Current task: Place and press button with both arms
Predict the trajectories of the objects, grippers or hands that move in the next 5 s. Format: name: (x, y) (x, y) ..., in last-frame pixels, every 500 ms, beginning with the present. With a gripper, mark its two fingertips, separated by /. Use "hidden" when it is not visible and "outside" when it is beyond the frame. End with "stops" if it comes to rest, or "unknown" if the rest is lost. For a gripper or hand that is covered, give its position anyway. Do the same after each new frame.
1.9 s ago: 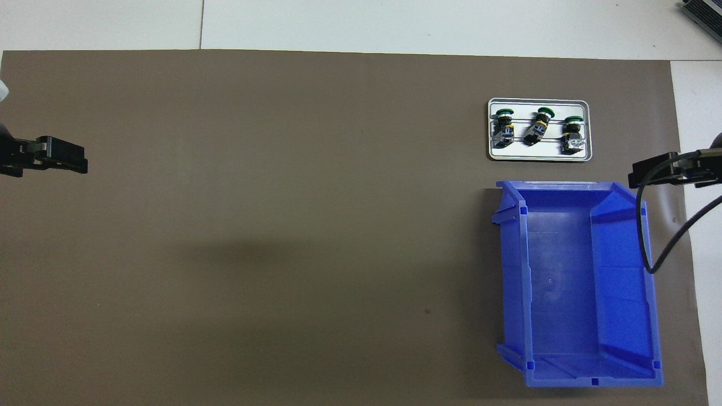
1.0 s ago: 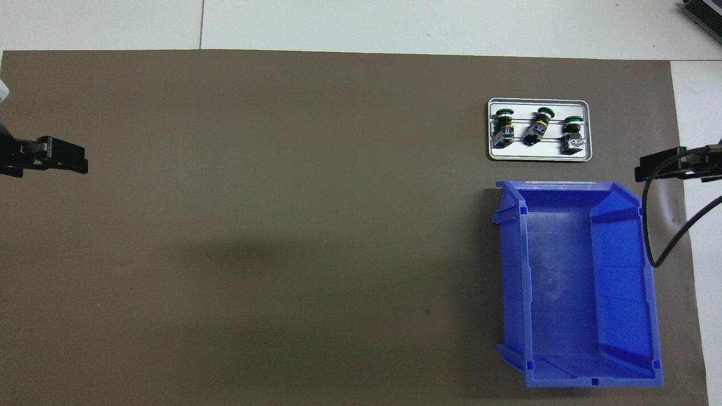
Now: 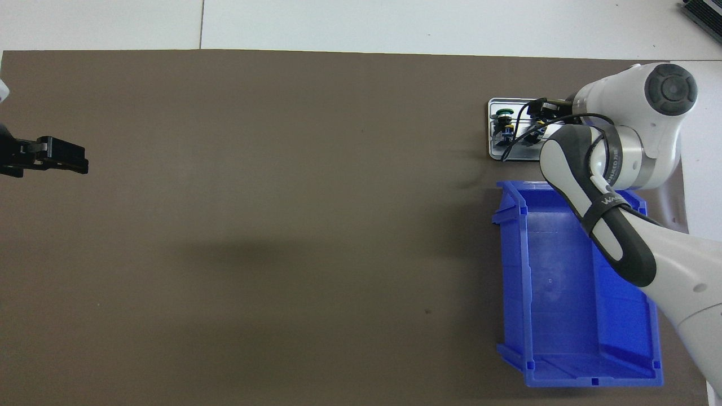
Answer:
green push button: (539, 125) (539, 125) hidden hidden hidden hidden (316, 213) (321, 219) (323, 224) stops
robot's left gripper: (79, 165)/(17, 169) (79, 165)/(17, 169) (79, 165)/(17, 169) (79, 165)/(17, 169) (79, 165)/(17, 169) (79, 165)/(17, 169) (80, 165)/(18, 169) (80, 165)/(18, 169) (118, 159)/(58, 158) (212, 179)/(163, 157) (269, 228)/(241, 187)
robot's right gripper: (569, 120)/(531, 111) (552, 124)/(521, 117) (545, 127)/(530, 123) (553, 113)/(540, 107) (498, 112)/(491, 97) (380, 165)/(380, 149) (315, 223)/(313, 209) (321, 228)/(319, 214) (328, 230)/(321, 189) (437, 181)/(412, 141) (562, 153)/(520, 122)

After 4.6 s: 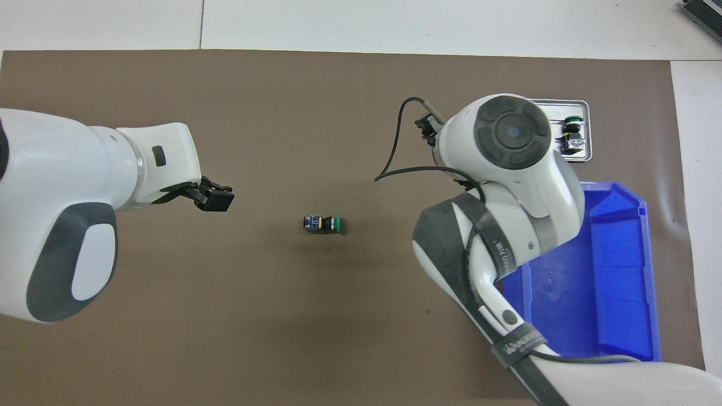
robot's left gripper: (223, 188)/(178, 162) (275, 231)/(249, 189) (313, 237)/(297, 193) (329, 242)/(317, 199) (352, 242)/(341, 202) (343, 239)/(333, 200) (339, 239)/(329, 201) (338, 242)/(328, 204) (338, 238)/(330, 204) (338, 236)/(331, 207) (338, 230)/(334, 214)
robot's right gripper: (458, 174)/(430, 135) (578, 153)/(534, 124) (657, 163)/(599, 147) (657, 185)/(598, 171) (668, 197)/(606, 191) (682, 203)/(618, 200) stops

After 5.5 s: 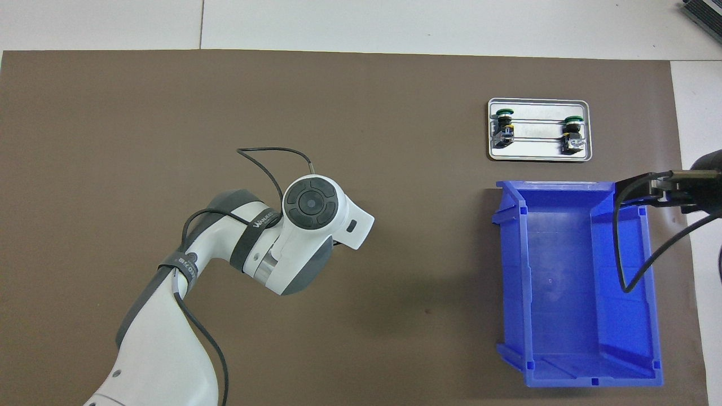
green push button: hidden hidden (257, 170) (252, 182) (247, 194) (262, 220) (267, 231) (265, 238) (264, 244) (290, 245) (301, 243)
robot's left gripper: (332, 218)/(328, 202) (293, 179)/(284, 163) (256, 177)/(247, 161) (239, 180)/(231, 165) (257, 197)/(248, 183) (277, 221)/(271, 206) (260, 234)/(254, 218) (256, 243)/(251, 225) (266, 250)/(261, 233) (303, 247)/(297, 231) (313, 245)/(307, 229)

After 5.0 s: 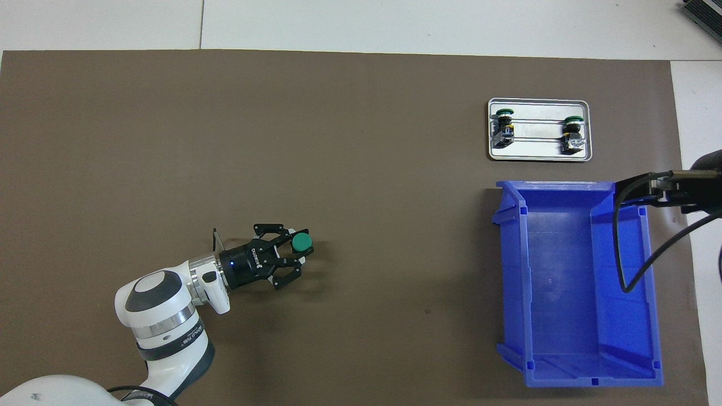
robot's left gripper: (313, 245)/(307, 229) (314, 245)/(308, 230) (314, 245)/(308, 230) (313, 245)/(306, 229) (312, 245)/(305, 228) (311, 247)/(303, 227) (311, 249)/(300, 225) (312, 250)/(298, 220) (309, 252)/(293, 217) (322, 217)/(296, 187) (310, 193)/(276, 167)

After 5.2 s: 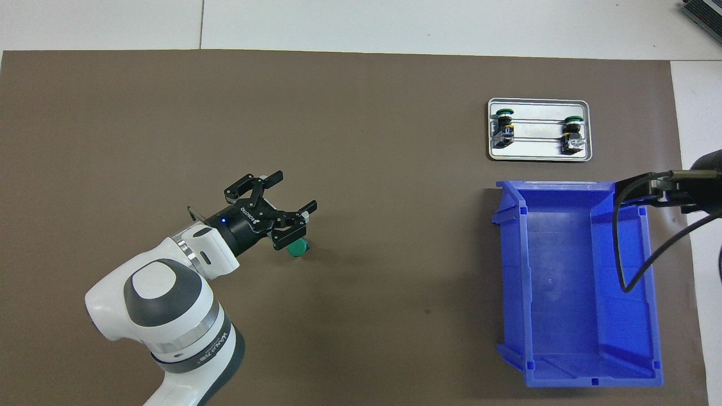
robot's left gripper: (309, 179)/(271, 156) (304, 160)/(259, 140) (334, 149)/(290, 125) (360, 146)/(319, 120) (353, 131)/(318, 103) (294, 156)/(265, 129) (271, 196)/(230, 175) (229, 242)/(175, 229) (230, 219)/(188, 216) (269, 216)/(269, 216) (276, 215)/(275, 215)

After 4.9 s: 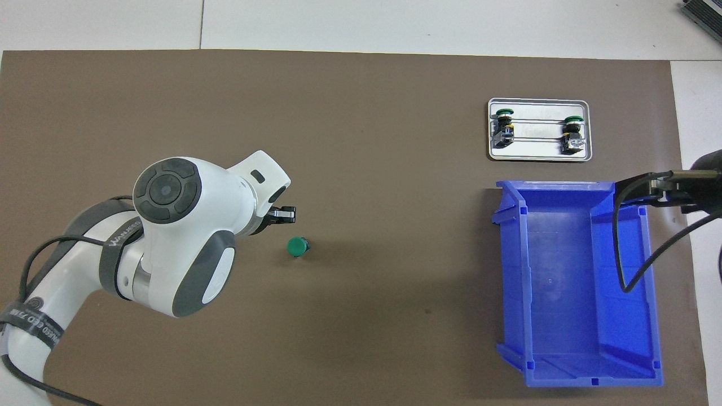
robot's left gripper: (275, 215)/(275, 215) (289, 225)/(289, 225) (291, 232)/(291, 232) (291, 229)/(290, 229) (280, 210)/(280, 210) (294, 231)/(294, 231) (293, 236)/(293, 236) (292, 235)/(292, 235) (284, 219)/(284, 219) (181, 172)/(179, 173) (91, 167)/(61, 168)

